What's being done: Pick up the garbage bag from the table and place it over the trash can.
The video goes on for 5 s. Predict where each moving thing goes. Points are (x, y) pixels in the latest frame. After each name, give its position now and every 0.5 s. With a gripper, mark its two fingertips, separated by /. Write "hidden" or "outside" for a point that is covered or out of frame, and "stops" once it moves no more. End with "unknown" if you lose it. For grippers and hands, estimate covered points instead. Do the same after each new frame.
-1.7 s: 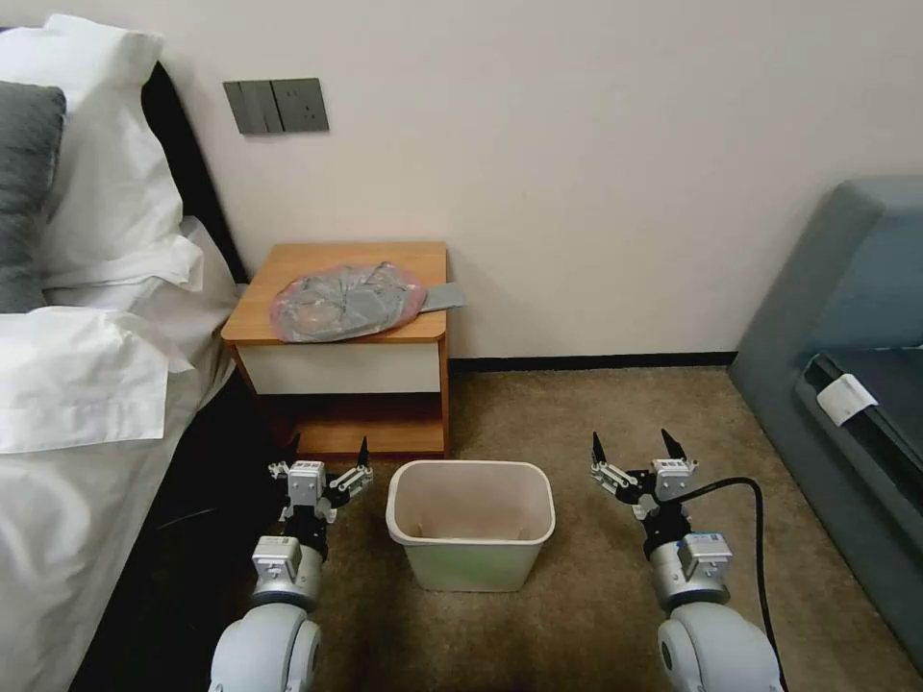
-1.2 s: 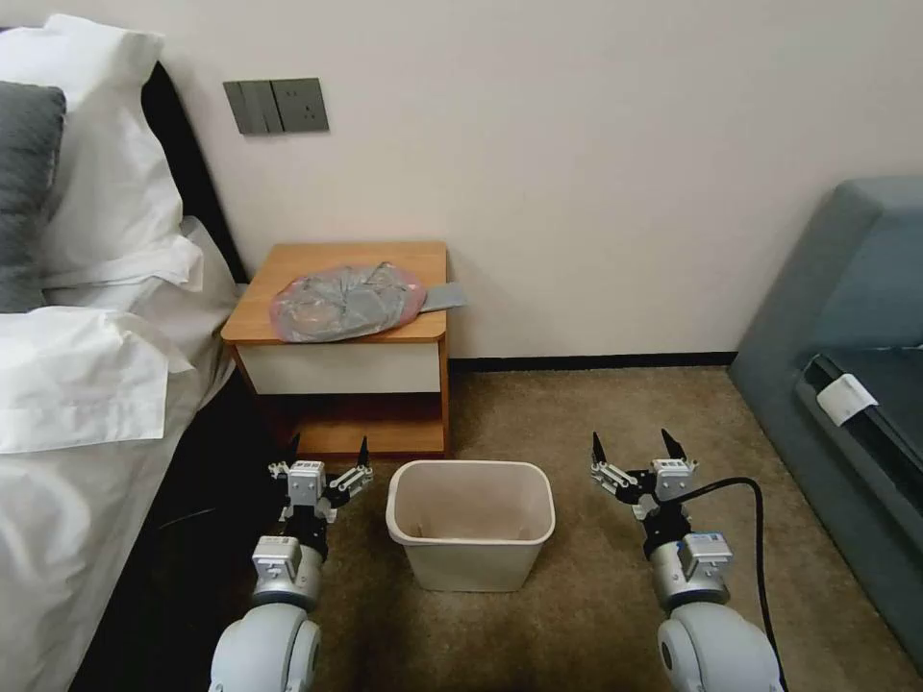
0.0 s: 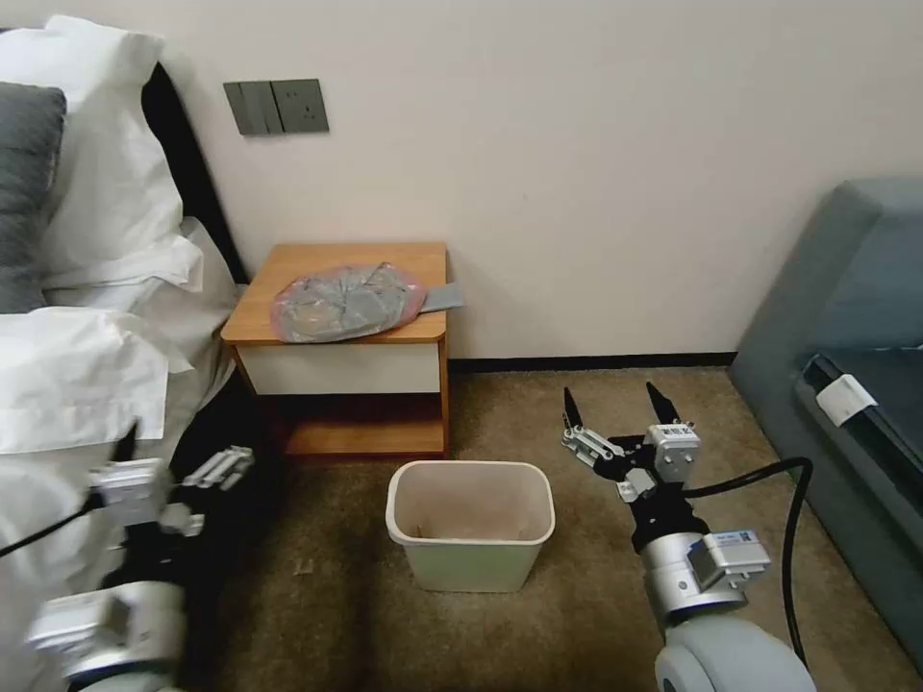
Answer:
gray garbage bag with pink rim: (358, 303) (358, 303) (358, 303) (358, 303) (358, 303) (358, 303) (358, 313) (359, 339) (360, 365) (387, 441) (402, 473)
robot's left gripper: (145, 420)/(243, 408) (163, 418)/(256, 414) (163, 406)/(257, 405) (157, 416)/(252, 412) (157, 423)/(252, 420) (157, 428)/(252, 423) (157, 428)/(253, 424) (160, 430)/(255, 426) (169, 425)/(262, 422) (170, 419)/(263, 417) (183, 422)/(273, 420)
robot's right gripper: (648, 388)/(568, 392) (642, 399)/(567, 399) (582, 382)/(536, 365) (507, 324)/(501, 282) (488, 325)/(482, 284) (464, 323)/(454, 284) (453, 307)/(448, 289) (461, 294)/(461, 294) (469, 340)/(469, 340) (466, 403)/(466, 403) (503, 458)/(503, 458)

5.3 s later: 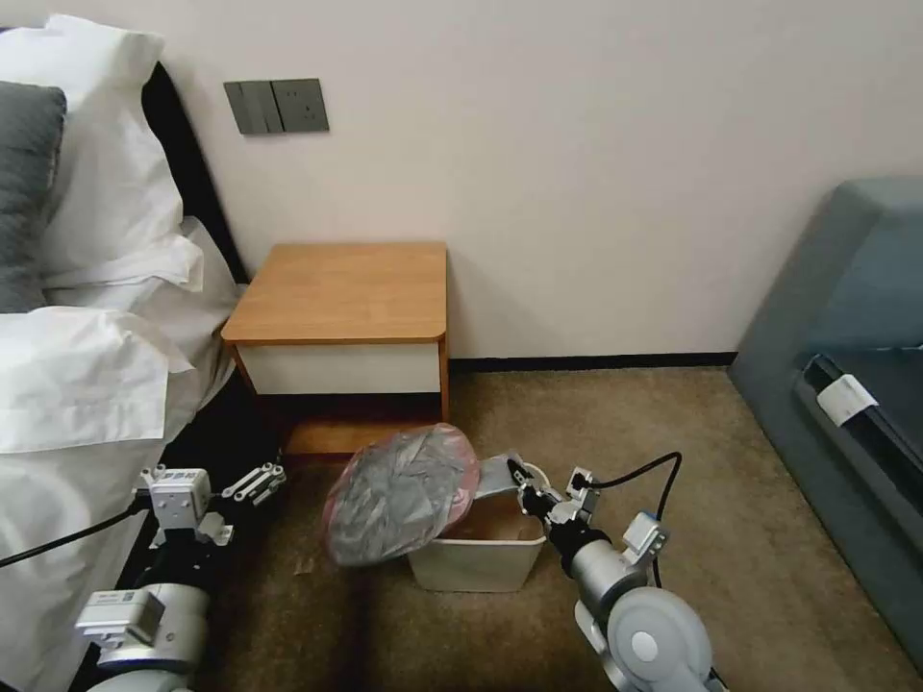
gray garbage bag with pink rim: (411, 493) (412, 490) (414, 487) (415, 485) (416, 484) (418, 484) (423, 486) (432, 488) stops
robot's left gripper: (189, 426)/(277, 425) (196, 431)/(281, 429) (201, 429)/(284, 427) (298, 440)/(368, 447) (333, 476)/(396, 479) (343, 481)/(404, 482) (343, 481)/(402, 481) (359, 488)/(417, 489) (364, 491)/(419, 491) (374, 490)/(417, 489) (390, 499)/(402, 498)
robot's right gripper: (511, 464)/(511, 464) (522, 478)/(511, 474) (556, 474)/(519, 459) (577, 449)/(529, 431) (590, 459)/(542, 437) (589, 464)/(540, 443) (585, 482)/(535, 461) (586, 484)/(537, 461) (590, 483)/(540, 460) stops

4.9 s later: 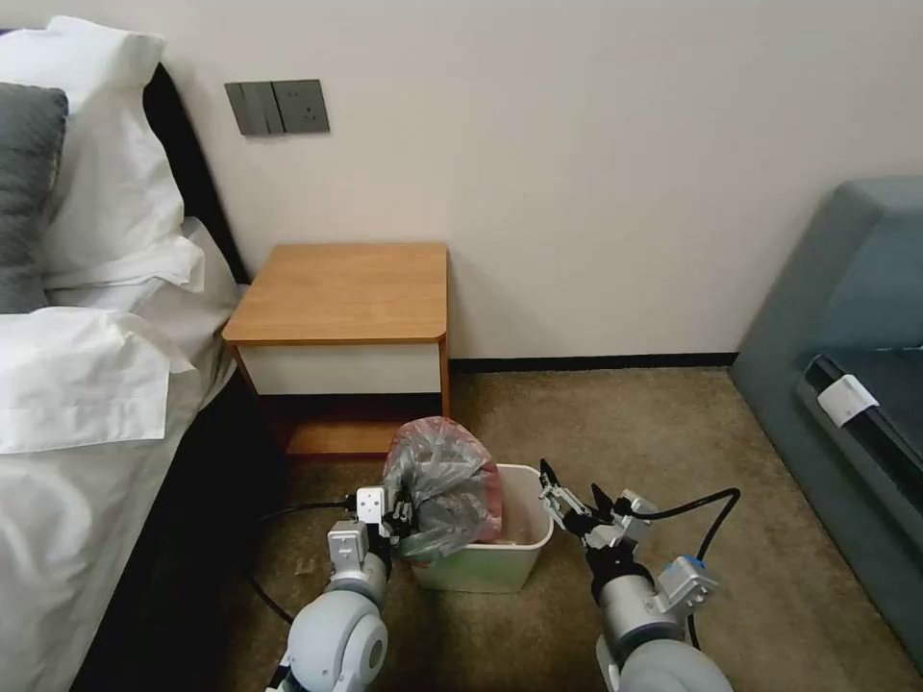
gray garbage bag with pink rim: (441, 489) (417, 487) (401, 438) (398, 432) (399, 434) (402, 433) (400, 431) (396, 433) (403, 433) (413, 432) (423, 431)
beige trash can: (470, 526) (450, 496) (441, 454) (443, 448) (446, 451) (447, 450) (446, 449) (435, 445) (433, 447) (434, 451) (434, 455)
robot's left gripper: (388, 496)/(406, 494) (369, 485)/(374, 483) (353, 426)/(359, 425) (350, 417)/(356, 417) (350, 417)/(356, 417) (351, 415)/(357, 415) (350, 414)/(356, 414) (343, 418)/(349, 418) (327, 430)/(333, 429) (340, 430)/(345, 430) (341, 427)/(347, 427)
robot's right gripper: (594, 488)/(545, 463) (589, 463)/(538, 443) (495, 430)/(439, 457) (493, 429)/(434, 434) (486, 420)/(426, 426) (477, 408)/(422, 415) (456, 403)/(433, 407) (445, 409)/(445, 409) (458, 400)/(458, 400) (491, 372)/(490, 372) (518, 355)/(518, 355)

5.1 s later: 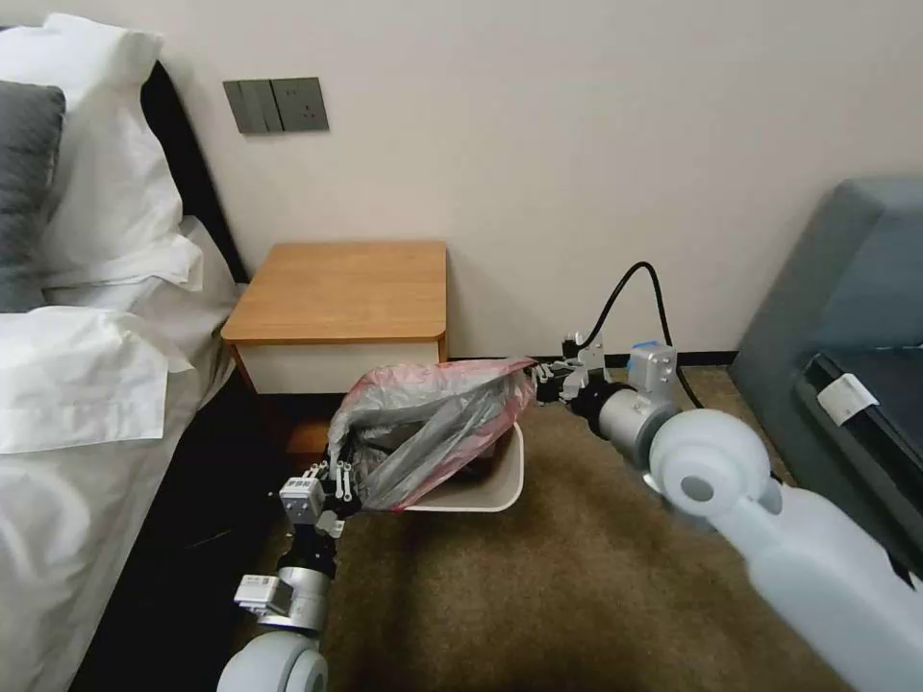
gray garbage bag with pink rim: (425, 431) (427, 435) (430, 439) (432, 443) (431, 443) (427, 442) (421, 439) (415, 434) (408, 428) (412, 422) (408, 412)
beige trash can: (434, 456) (436, 454) (438, 456) (438, 462) (435, 463) (435, 467) (434, 465) (426, 454) (418, 443) (420, 437) (414, 428)
robot's left gripper: (343, 427)/(348, 427) (343, 422)/(348, 421) (346, 421)/(351, 421) (345, 428)/(350, 428) (344, 428)/(349, 428) (346, 426)/(351, 427) (342, 424)/(347, 424) (337, 424)/(342, 423) (333, 426)/(338, 425) (333, 414)/(338, 414) (325, 409)/(330, 408)
robot's right gripper: (520, 357)/(520, 357) (520, 400)/(520, 400) (521, 416)/(521, 416) (535, 401)/(519, 405) (559, 393)/(519, 397) (572, 395)/(527, 397) (575, 422)/(532, 429) (584, 428)/(540, 440) (506, 432)/(462, 406) (480, 454)/(431, 420) (467, 443)/(431, 418)

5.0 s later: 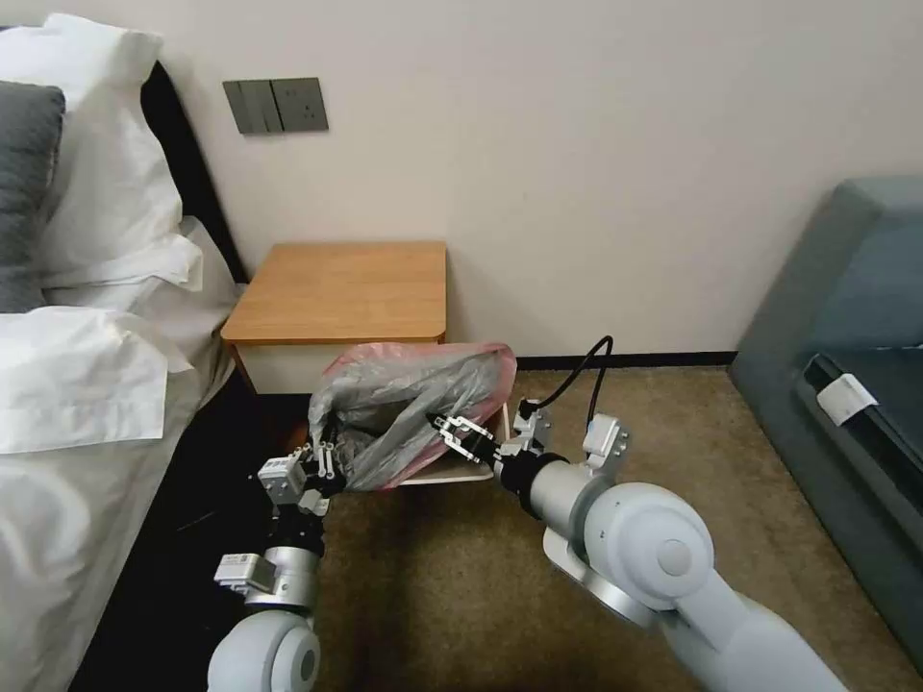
robot's left gripper: (325, 409)/(330, 408) (323, 408)/(328, 407) (321, 411)/(326, 410) (307, 406)/(312, 404) (307, 404)/(312, 402) (307, 400)/(312, 399) (307, 396)/(312, 395) (312, 394)/(317, 393) (313, 395)/(318, 393) stops
robot's right gripper: (467, 443)/(431, 418) (443, 424)/(434, 418) (433, 417)/(433, 417) (444, 454)/(443, 454) (462, 439)/(459, 437) (483, 443)/(458, 419) (493, 452)/(453, 411) (485, 449)/(446, 408) (473, 438)/(435, 405) (458, 425)/(442, 411) (445, 427)/(444, 427)

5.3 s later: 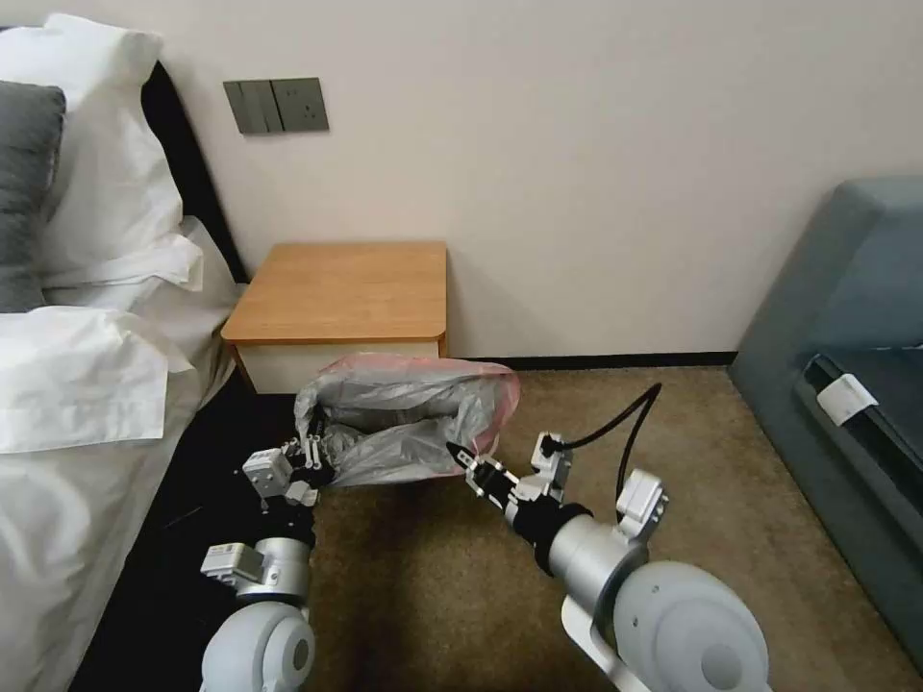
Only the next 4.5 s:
gray garbage bag with pink rim: (405, 419) (407, 419) (406, 417) (399, 415) (390, 413) (385, 414) (381, 415) (384, 415) (387, 415) (392, 416)
beige trash can: (402, 421) (400, 419) (396, 413) (387, 409) (377, 407) (373, 408) (371, 409) (374, 409) stops
robot's left gripper: (310, 403)/(316, 402) (305, 399)/(310, 398) (301, 397)/(305, 395) (293, 396)/(298, 394) (282, 396)/(287, 394) (282, 400)/(287, 398) (278, 401)/(282, 399) (284, 399)/(288, 398) (286, 399)/(291, 398) (291, 407)/(296, 406)
robot's right gripper: (450, 447)/(450, 447) (474, 465)/(474, 465) (487, 465)/(486, 465) (505, 451)/(499, 449) (551, 453)/(509, 460) (533, 398)/(483, 414) (507, 388)/(467, 403) (493, 380)/(465, 391) (481, 384)/(471, 387) (474, 378)/(474, 378)

